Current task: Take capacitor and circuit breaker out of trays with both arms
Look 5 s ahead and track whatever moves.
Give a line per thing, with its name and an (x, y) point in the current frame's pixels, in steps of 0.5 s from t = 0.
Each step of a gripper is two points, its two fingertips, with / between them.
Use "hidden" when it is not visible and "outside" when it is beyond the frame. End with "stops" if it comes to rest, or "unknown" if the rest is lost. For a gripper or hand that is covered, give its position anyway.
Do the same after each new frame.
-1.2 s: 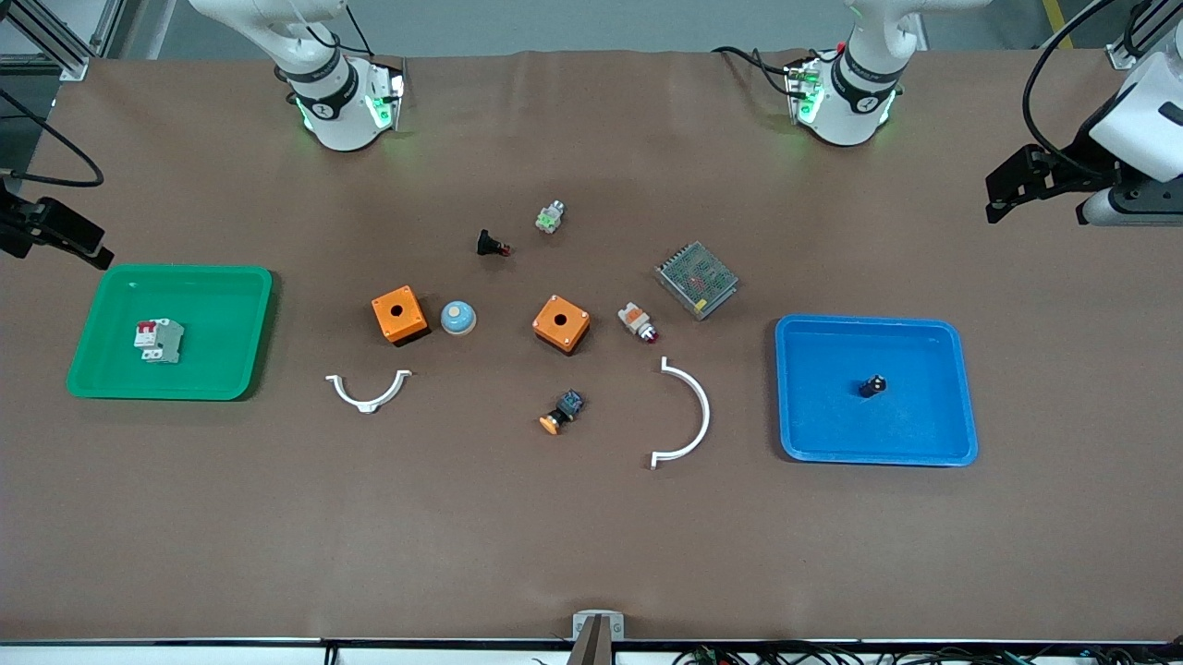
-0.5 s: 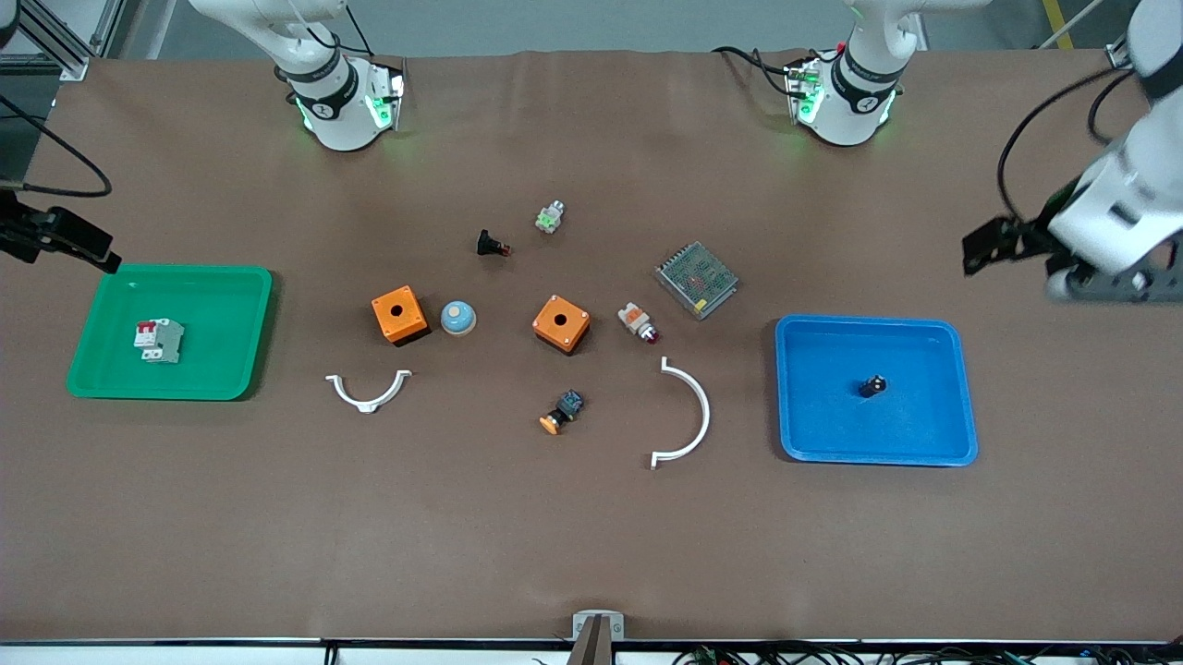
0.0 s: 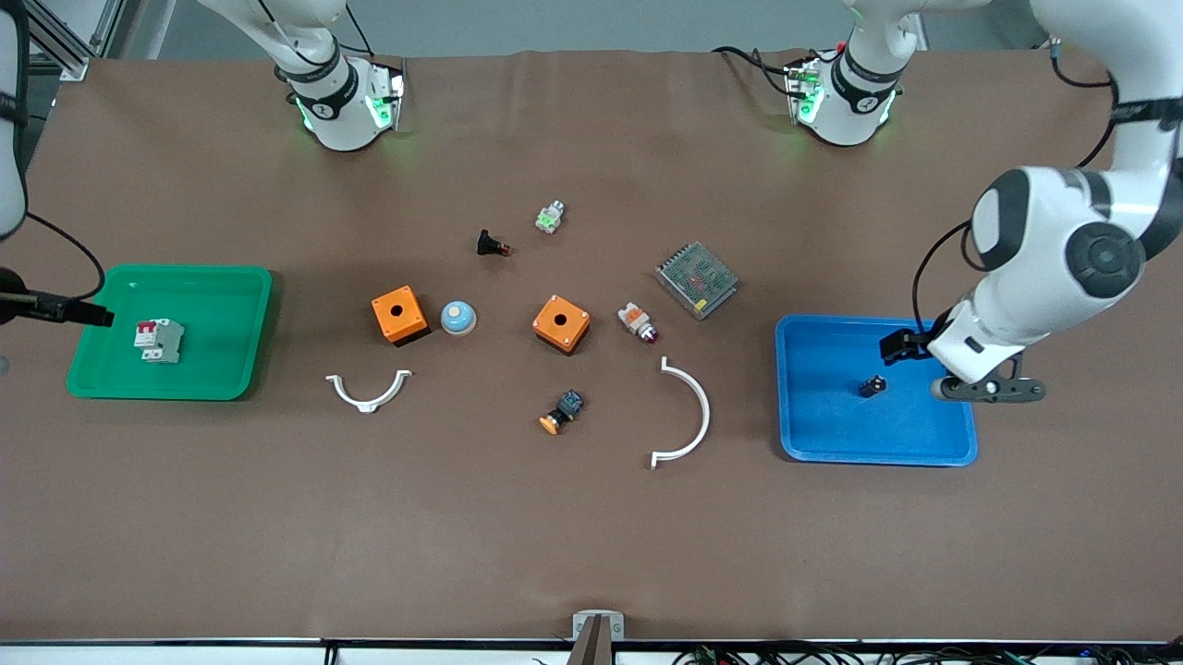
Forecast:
white circuit breaker with red switches: (159, 340) (159, 340) (159, 340) (160, 340) (163, 342) (152, 330) (180, 315) (313, 329) (420, 350) (459, 359) (473, 360)
small black capacitor: (872, 386) (872, 386) (872, 386) hidden hidden hidden hidden (660, 399) stops
robot's left gripper: (889, 360)/(947, 361) (858, 385)/(896, 385) (853, 386)/(881, 386) (862, 402)/(880, 403) (757, 400)/(776, 400) (662, 398)/(679, 395) (649, 402)/(670, 397) (688, 430)/(742, 415) (845, 412)/(911, 397) (942, 365)/(1017, 360) (994, 315)/(1073, 312)
robot's right gripper: (44, 309)/(107, 318) (68, 335)/(123, 335) (103, 343)/(153, 340) (128, 331)/(169, 327) (145, 336)/(165, 333) (137, 333)/(157, 330) (139, 302)/(163, 298) (296, 321)/(320, 320) (420, 338)/(442, 340) (451, 347)/(471, 349) (463, 352)/(483, 353)

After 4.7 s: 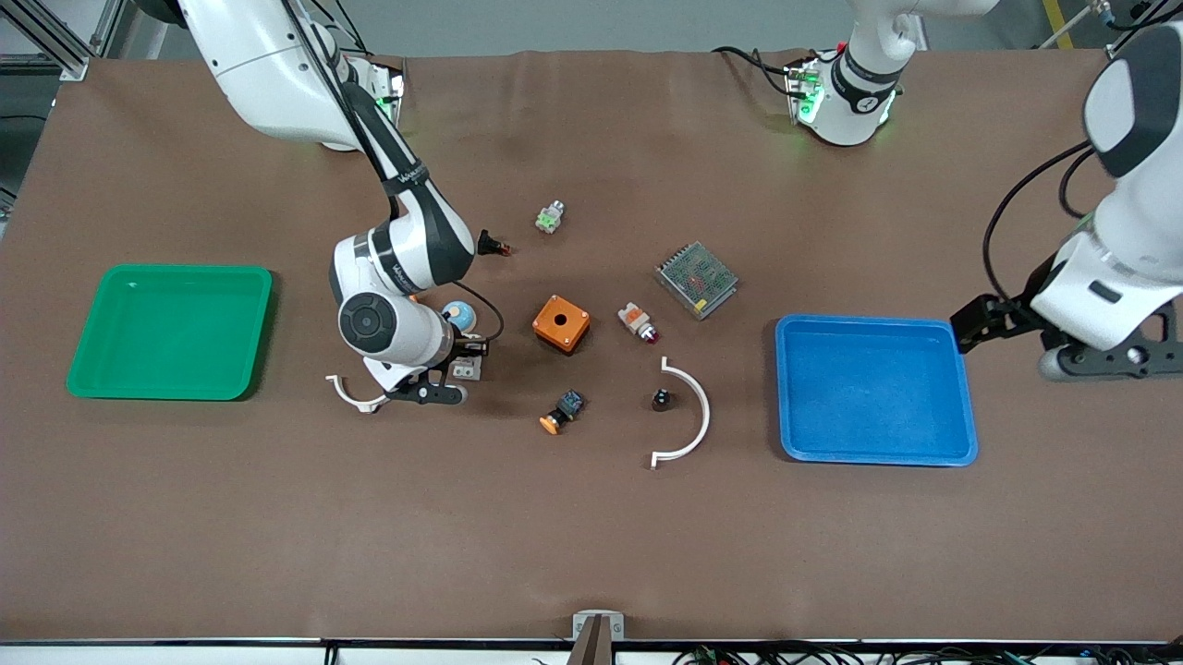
robot's left gripper: (962, 348)/(1040, 344) (999, 306)/(1079, 302) (1007, 277)/(1088, 272) (1006, 262)/(1088, 259) (981, 254)/(1063, 254) (983, 242)/(1065, 242) (979, 236)/(1061, 237) (981, 229)/(1064, 230) (973, 222)/(1052, 223) (982, 224)/(1063, 223) (982, 224)/(1064, 223)
robot's right gripper: (456, 349)/(475, 350) (467, 351)/(487, 352) (462, 351)/(489, 354) (383, 312)/(436, 321) (214, 245)/(271, 256) (93, 256)/(157, 264) (40, 256)/(111, 265) (22, 255)/(94, 264) stops

